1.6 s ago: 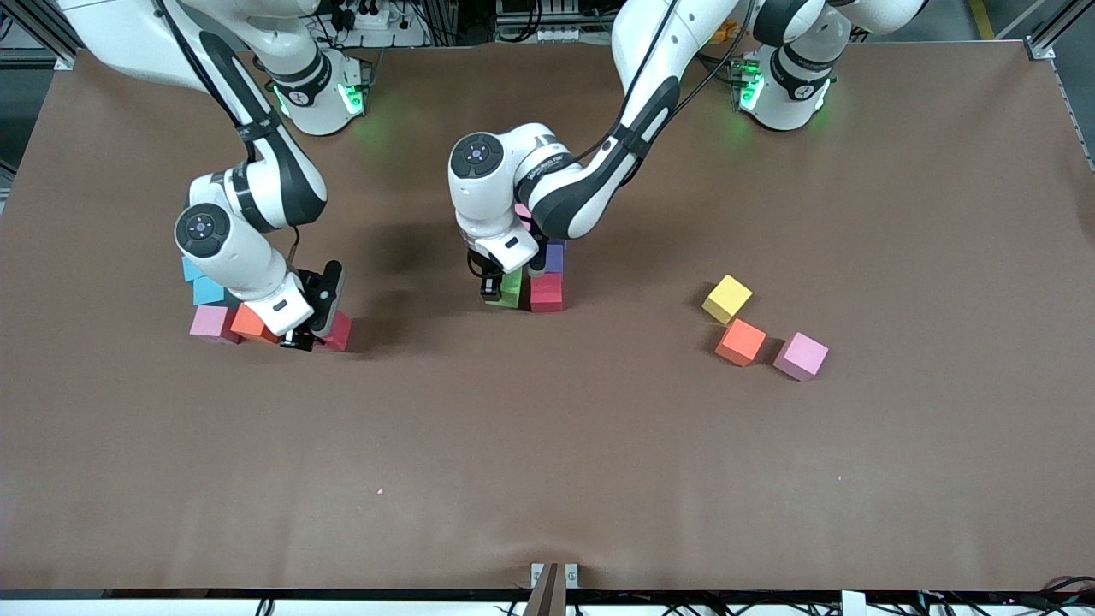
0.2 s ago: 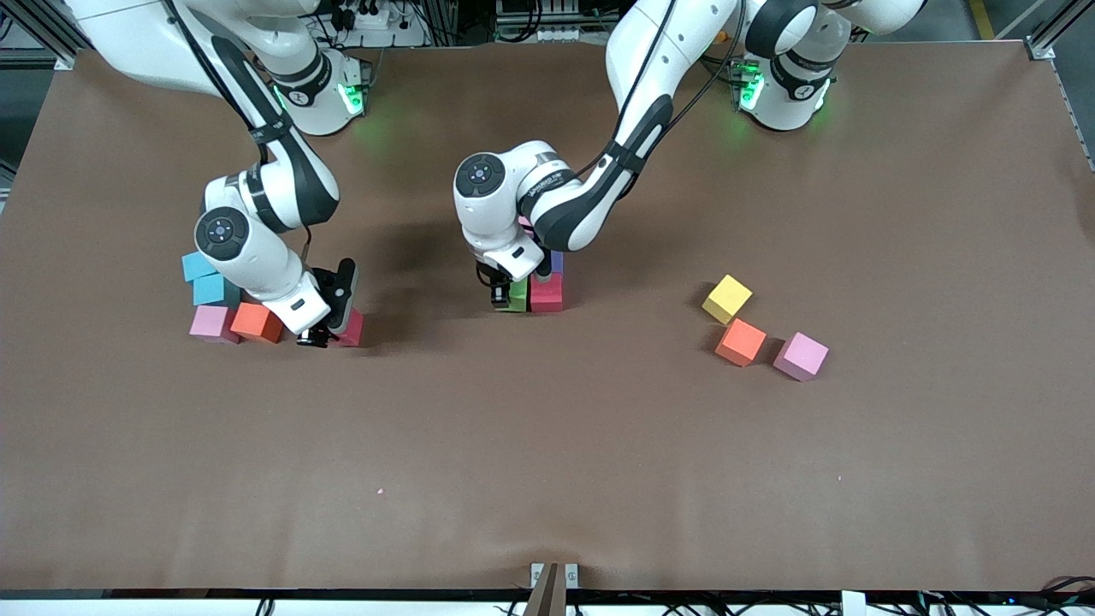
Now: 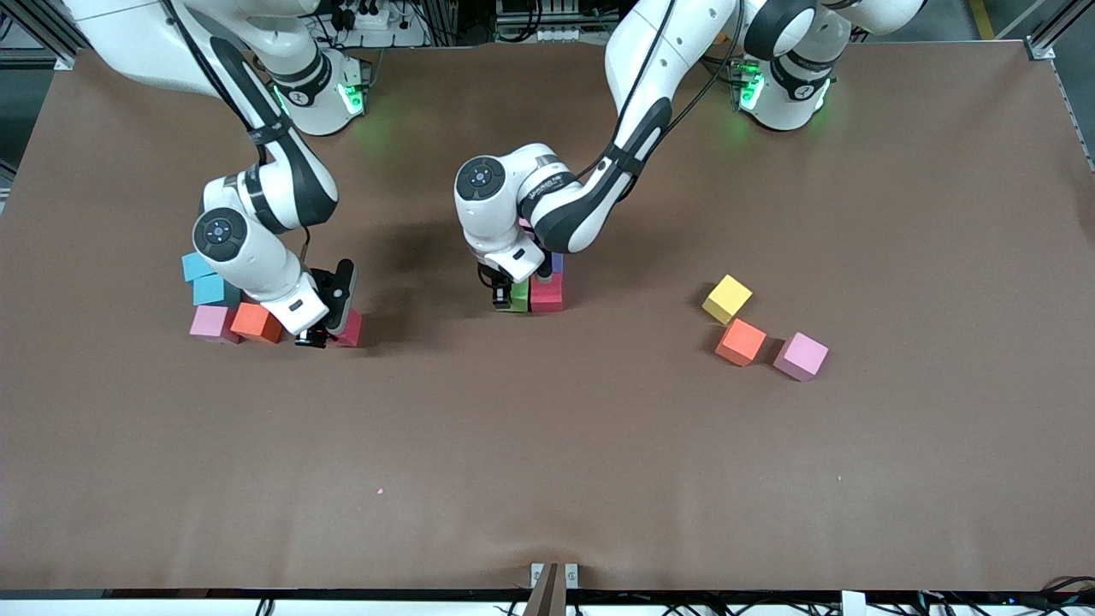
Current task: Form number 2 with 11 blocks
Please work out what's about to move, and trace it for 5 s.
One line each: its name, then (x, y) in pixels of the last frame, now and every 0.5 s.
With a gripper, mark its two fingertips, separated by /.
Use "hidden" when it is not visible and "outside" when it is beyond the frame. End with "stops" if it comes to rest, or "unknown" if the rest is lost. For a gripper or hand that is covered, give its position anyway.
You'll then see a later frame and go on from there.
red block: (344, 329) (343, 329) (342, 329) (342, 329) (362, 329) (431, 306) (456, 300) (479, 296) stops
robot's left gripper: (505, 304)/(505, 281) (507, 304)/(507, 282) (508, 307)/(507, 279) (503, 306)/(502, 266) (546, 336)/(545, 292) (647, 407)/(647, 358) (709, 408)/(713, 359) (723, 378)/(736, 332) (728, 366)/(746, 324) stops
robot's right gripper: (331, 339)/(337, 314) (330, 339)/(336, 314) (330, 339)/(336, 314) (331, 339)/(337, 314) (346, 338)/(353, 313) (417, 314)/(425, 290) (465, 302)/(472, 279) (476, 301)/(483, 277) (474, 307)/(479, 284) (468, 311)/(473, 288) (475, 306)/(480, 283)

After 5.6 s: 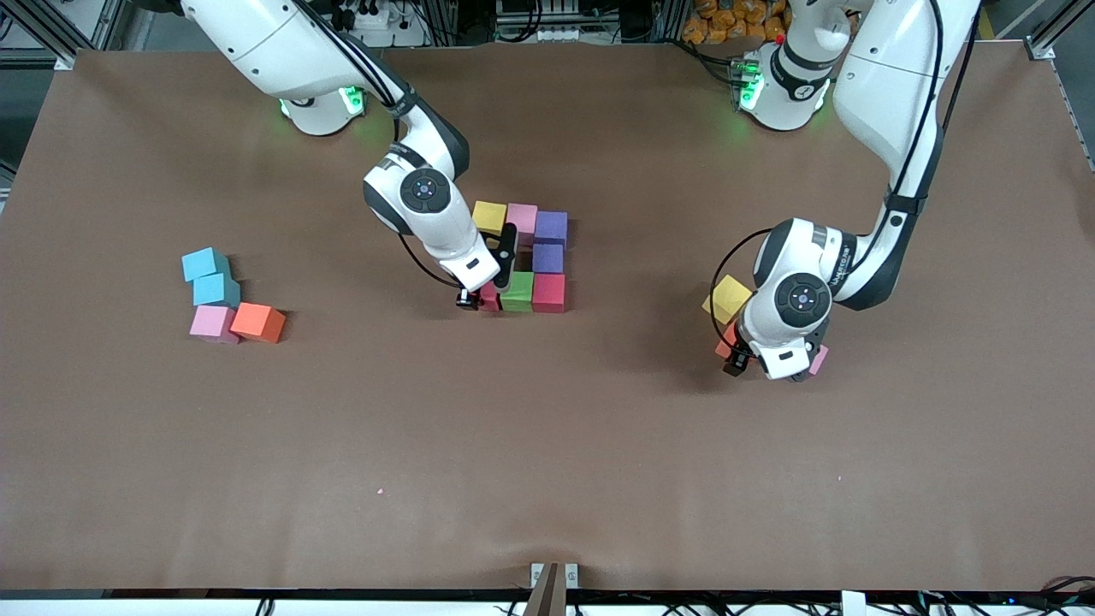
orange block: (258, 322) (258, 322) (258, 322) (258, 322) (258, 322) hidden hidden (266, 325) (263, 326) (263, 332) (310, 342)
robot's right gripper: (479, 304)/(483, 280) (481, 303)/(485, 279) (478, 314)/(485, 274) (466, 310)/(473, 269) (395, 321)/(408, 278) (300, 351)/(323, 309) (250, 351)/(271, 309) (244, 348)/(259, 306) (244, 345)/(257, 304) (247, 344)/(255, 319) (299, 353)/(311, 327)

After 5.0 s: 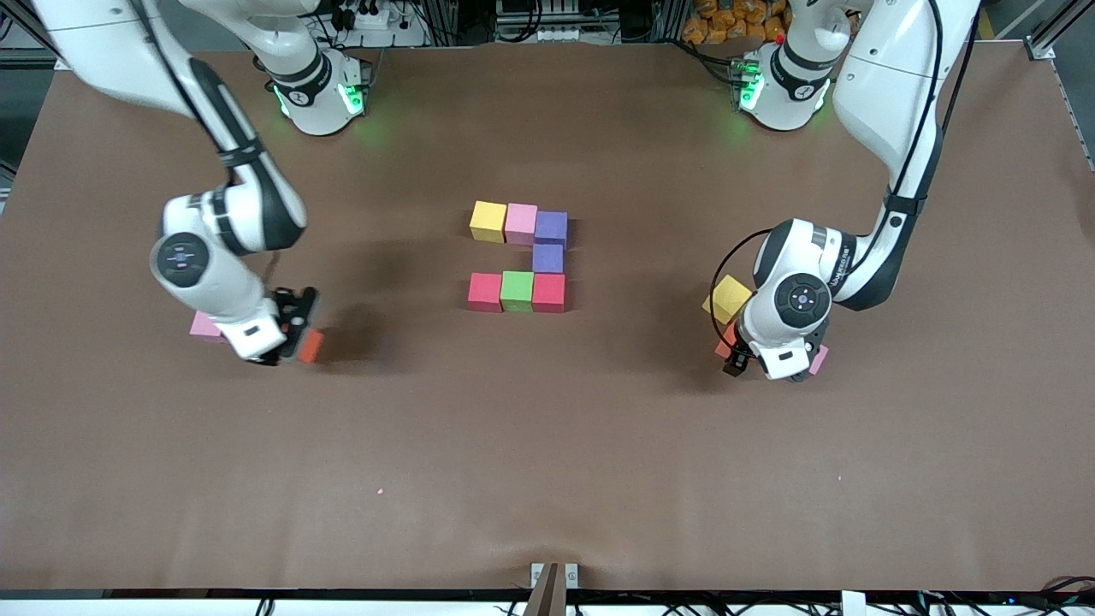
orange block: (303, 344) (379, 327) (454, 311) (486, 314) stops
robot's right gripper: (288, 354)/(300, 329) (370, 333)/(393, 316) (448, 313)/(476, 308) (471, 318)/(498, 315) (471, 320)/(498, 317) (472, 318)/(499, 316) (472, 318)/(499, 316) (468, 320)/(503, 316) (436, 315)/(484, 310) (328, 337)/(377, 321) (241, 346)/(289, 329)

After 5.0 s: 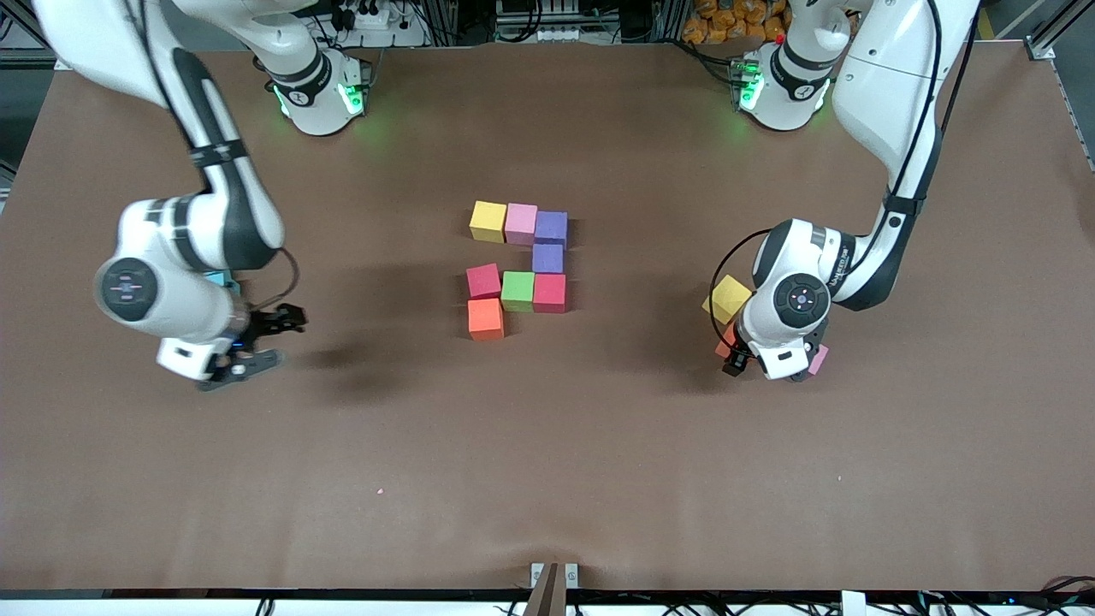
pink block: hidden (217, 323) (217, 323) (217, 323) (220, 329) (230, 336) (287, 353) (400, 357) (462, 355) (483, 357) (491, 352)
orange block: (737, 344) (737, 344) (737, 344) (744, 359) (723, 377) (703, 392) (693, 396) (690, 397) (681, 395) stops
robot's left gripper: (731, 363)/(748, 323) (731, 363)/(748, 323) (732, 363)/(748, 325) (747, 378)/(756, 351) (736, 394)/(743, 366) (705, 411)/(709, 383) (695, 414)/(699, 386) (695, 415)/(700, 387) (685, 413)/(690, 385) stops
robot's right gripper: (249, 346)/(297, 328) (168, 340)/(218, 332) (169, 322)/(214, 325) (187, 324)/(229, 329) (198, 320)/(235, 324) (211, 331)/(237, 333) (265, 353)/(293, 350) (385, 358)/(414, 350) (447, 358)/(477, 353) (468, 359)/(496, 356) (472, 355)/(500, 353)

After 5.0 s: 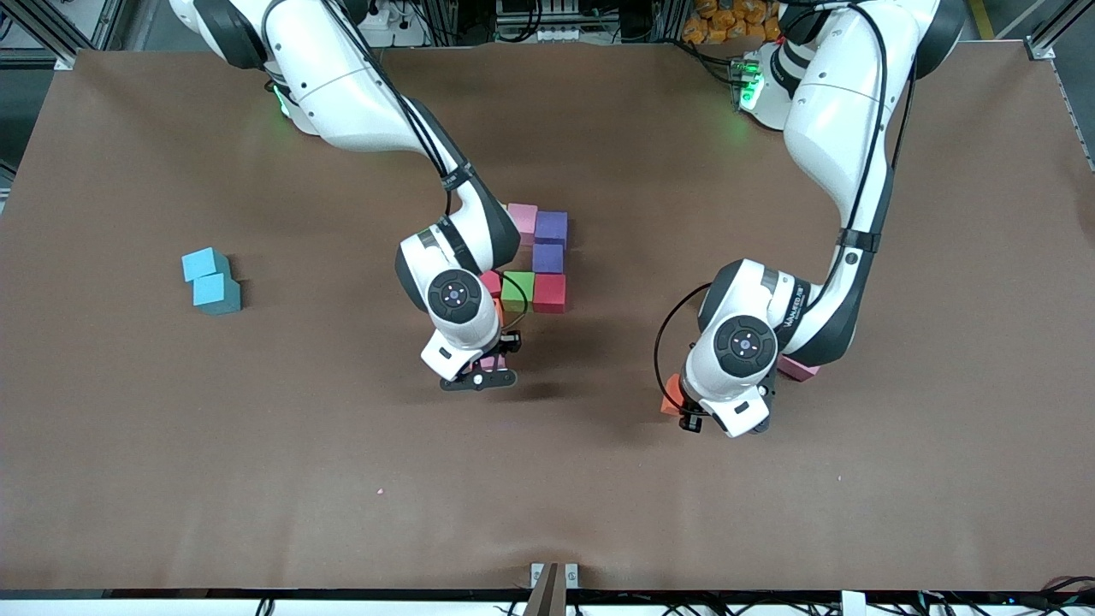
orange block: (681, 395) (675, 397) (659, 393) (636, 388) (598, 387) (564, 373) (538, 361) (529, 355) (524, 353) stops
robot's left gripper: (686, 414)/(690, 386) (681, 413)/(683, 385) (665, 408)/(666, 380) (643, 404)/(642, 376) (600, 402)/(600, 375) (561, 388)/(562, 362) (540, 372)/(540, 347) (531, 368)/(532, 343) (526, 365)/(527, 341) stops
robot's right gripper: (473, 355)/(501, 352) (474, 353)/(502, 350) (472, 350)/(517, 347) (466, 358)/(512, 353) (379, 371)/(430, 362) (240, 341)/(294, 330) (124, 297)/(186, 290) (40, 236)/(111, 233) (13, 222)/(86, 223) outside/(71, 235) outside/(72, 232)

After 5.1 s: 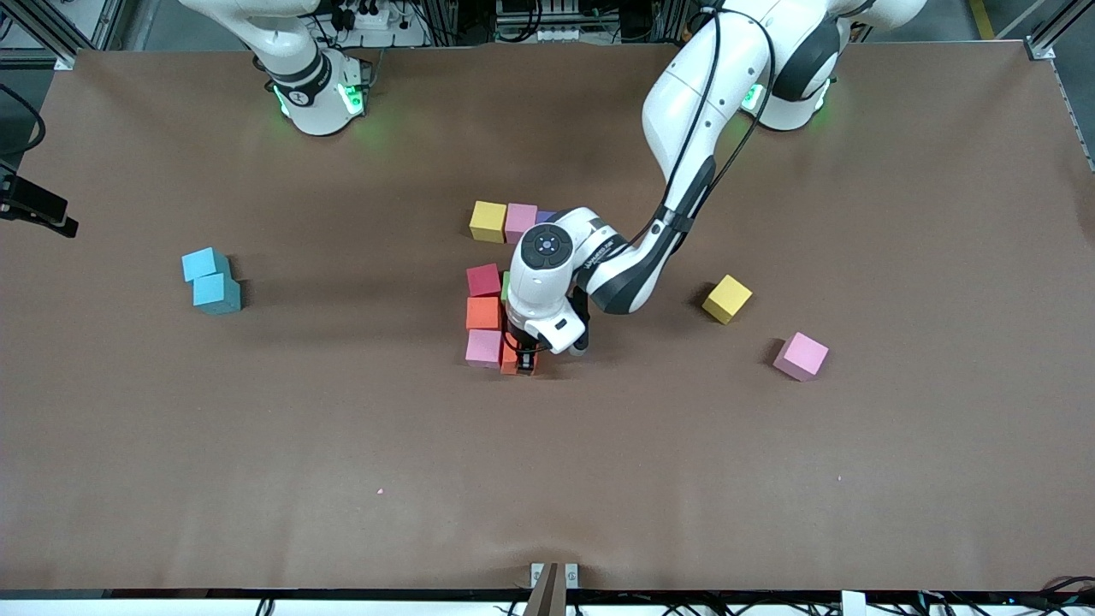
yellow block: (727, 299) (727, 299) (727, 299) (727, 299) (727, 299) (727, 299) (727, 299) (727, 299) (724, 298) (703, 323) (653, 355)
robot's left gripper: (521, 369)/(522, 345) (522, 378)/(523, 344) (522, 380)/(523, 338) (548, 375)/(554, 330) (633, 387)/(643, 341) (693, 345)/(712, 304) (726, 329)/(752, 292) (724, 320)/(750, 286) (723, 317)/(741, 292) (706, 341)/(719, 315) (660, 375)/(664, 346)
robot's right gripper: outside/(73, 231) (4, 230)/(74, 231) (4, 226)/(73, 227) outside/(60, 236) outside/(68, 241) (28, 235)/(97, 235) (39, 242)/(107, 241) (47, 244)/(115, 242) (42, 245)/(111, 244) (33, 246)/(104, 245) (32, 245)/(103, 244)

